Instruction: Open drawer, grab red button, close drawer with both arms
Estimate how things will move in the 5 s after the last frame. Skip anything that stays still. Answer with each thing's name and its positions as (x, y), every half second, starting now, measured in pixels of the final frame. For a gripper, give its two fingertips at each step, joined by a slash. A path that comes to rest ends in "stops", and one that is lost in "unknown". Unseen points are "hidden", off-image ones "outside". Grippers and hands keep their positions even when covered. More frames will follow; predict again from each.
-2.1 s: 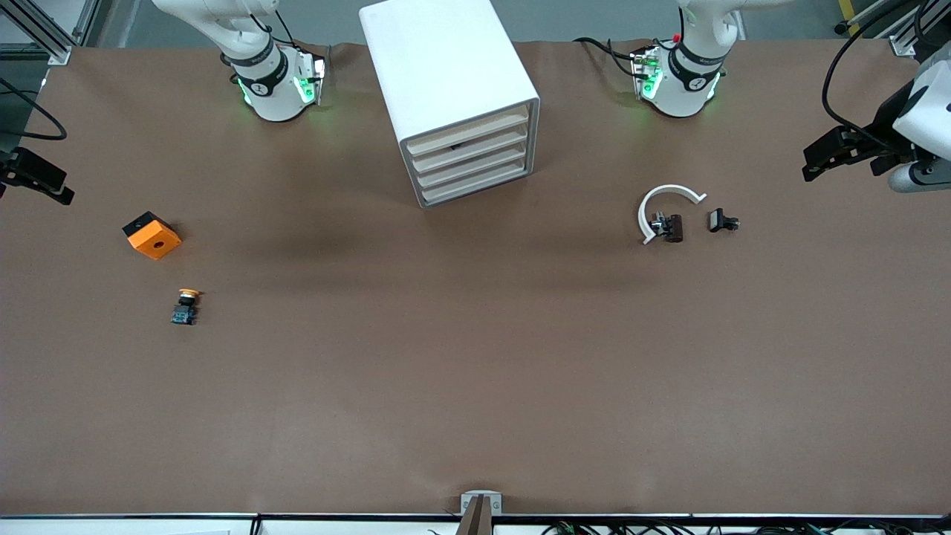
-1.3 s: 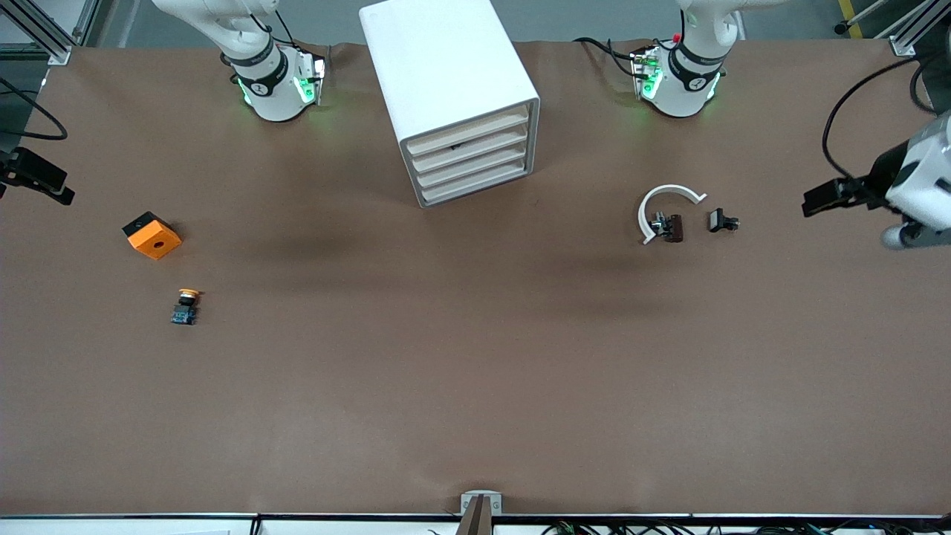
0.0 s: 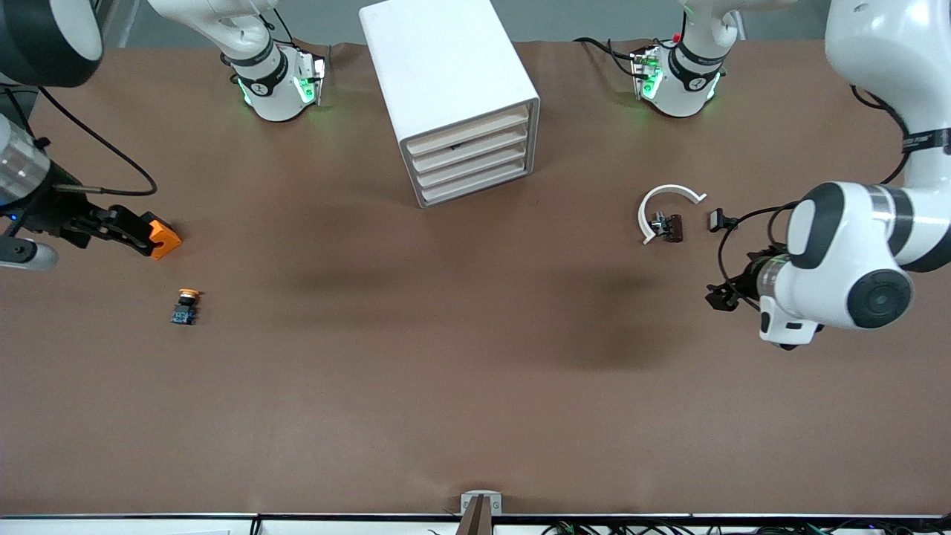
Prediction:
red push button: hidden hidden hidden hidden hidden hidden (467, 147) (478, 167) (487, 185) stops
white drawer: (459, 122) (459, 122) (459, 122) (459, 122) (459, 122) (461, 127) (463, 132) (472, 154) (479, 171) stops
robot's left gripper: (710, 289)/(746, 258) (628, 275)/(645, 237) (561, 246)/(562, 210) (510, 206)/(504, 179) (482, 175)/(475, 153) (473, 154)/(469, 144) (473, 154)/(471, 149) (491, 190)/(490, 185) (505, 215)/(503, 207) (531, 251)/(523, 222) (575, 283)/(566, 246)
robot's right gripper: (92, 244)/(150, 252) (134, 268)/(186, 283) (173, 286)/(221, 307) (176, 288)/(223, 308) (181, 290)/(229, 310) (184, 287)/(232, 307) (217, 266)/(265, 287) (299, 235)/(341, 264) (388, 203)/(429, 228) (450, 197)/(486, 223) (466, 189)/(495, 218)

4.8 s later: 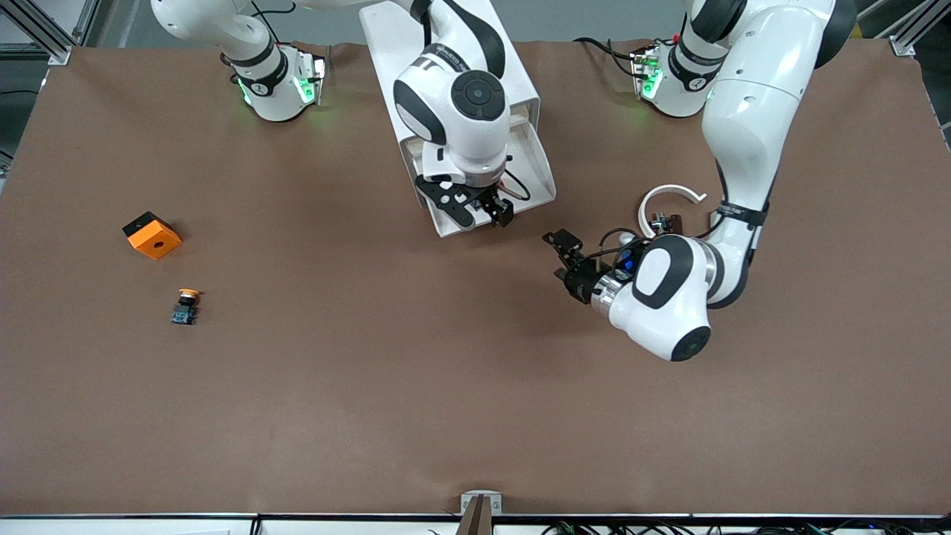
red push button: (487, 189) (487, 189) (487, 189) (488, 189) (489, 194) (408, 200) (322, 218) (249, 272) (222, 295) (226, 301) (230, 306)
white drawer: (480, 175) (480, 175) (480, 175) (480, 175) (480, 175) (480, 175) (480, 175) (480, 175) (474, 165) (467, 144) (459, 122)
robot's left gripper: (555, 268)/(544, 236) (595, 294)/(592, 254) (624, 314)/(634, 271) (620, 318)/(649, 283) (595, 319)/(630, 293) (564, 312)/(602, 293) (525, 286)/(564, 272) (499, 254)/(538, 244) (487, 218)/(526, 210) (470, 192)/(508, 183) (459, 171)/(495, 160)
robot's right gripper: (462, 194)/(494, 221) (461, 187)/(488, 218) (462, 185)/(489, 215) (471, 194)/(483, 208) (470, 197)/(482, 210) (403, 193)/(420, 206) (300, 230)/(321, 237) (238, 286)/(258, 289) (210, 308)/(228, 309) (214, 318)/(232, 319) (217, 317)/(233, 319)

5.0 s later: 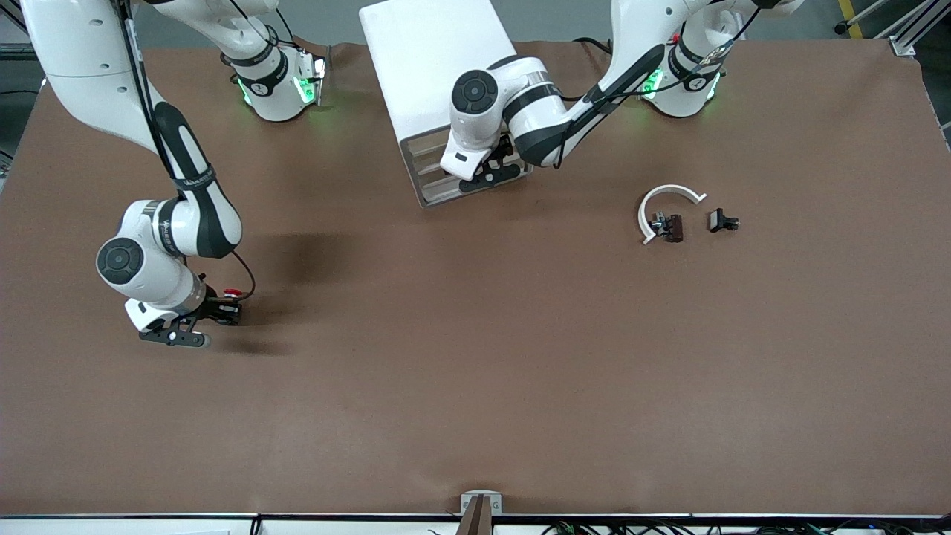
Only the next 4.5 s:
robot's left gripper: (458, 171)/(495, 160) (460, 182)/(495, 166) (524, 252)/(557, 227) (594, 308)/(626, 276) (667, 334)/(700, 300) (697, 308)/(740, 280) (793, 246)/(853, 230) (831, 202)/(893, 194) (812, 179)/(875, 173) (820, 166)/(885, 160)
robot's right gripper: (217, 317)/(233, 319) (213, 316)/(229, 319) (214, 317)/(231, 319) (202, 313)/(236, 318) (176, 290)/(218, 295) (137, 245)/(184, 248) (68, 205)/(123, 209) (11, 169)/(73, 175) (21, 174)/(83, 178) (20, 175)/(83, 179)

